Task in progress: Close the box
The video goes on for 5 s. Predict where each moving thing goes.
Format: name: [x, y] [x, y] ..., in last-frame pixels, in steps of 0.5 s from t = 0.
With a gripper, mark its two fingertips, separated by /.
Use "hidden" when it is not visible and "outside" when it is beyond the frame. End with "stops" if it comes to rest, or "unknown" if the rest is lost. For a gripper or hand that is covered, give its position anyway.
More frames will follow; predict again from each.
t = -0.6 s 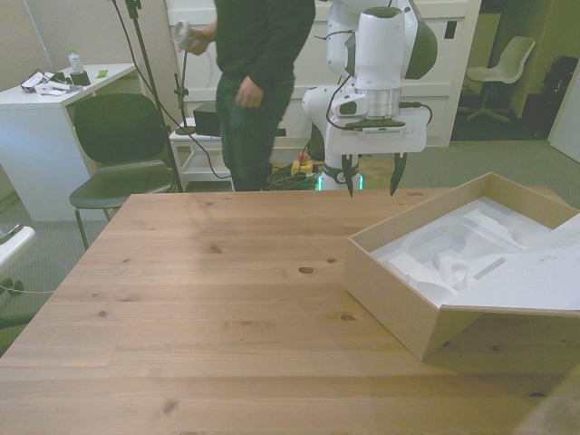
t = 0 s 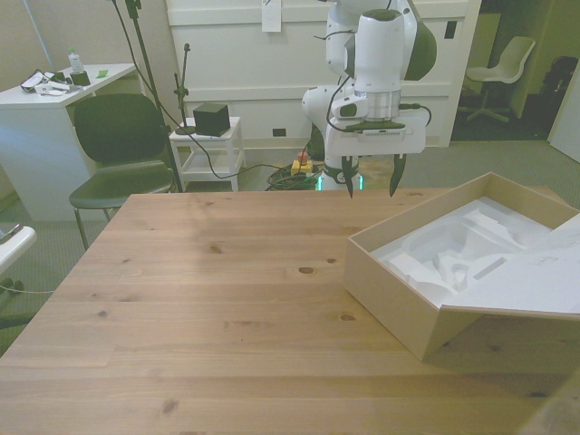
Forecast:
robot gripper: [352, 198]/[391, 197] [369, 147]/[409, 146] [385, 96]/[427, 95] [402, 44]/[444, 43] outside outside outside outside outside outside outside

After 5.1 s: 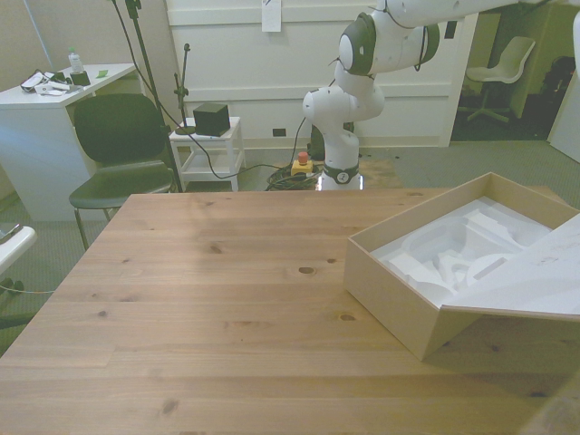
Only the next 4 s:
brown cardboard box with hinged lid: [467, 260] [467, 260] [467, 261] [467, 261] [464, 258] [466, 251] [469, 245] [469, 239] [463, 245]

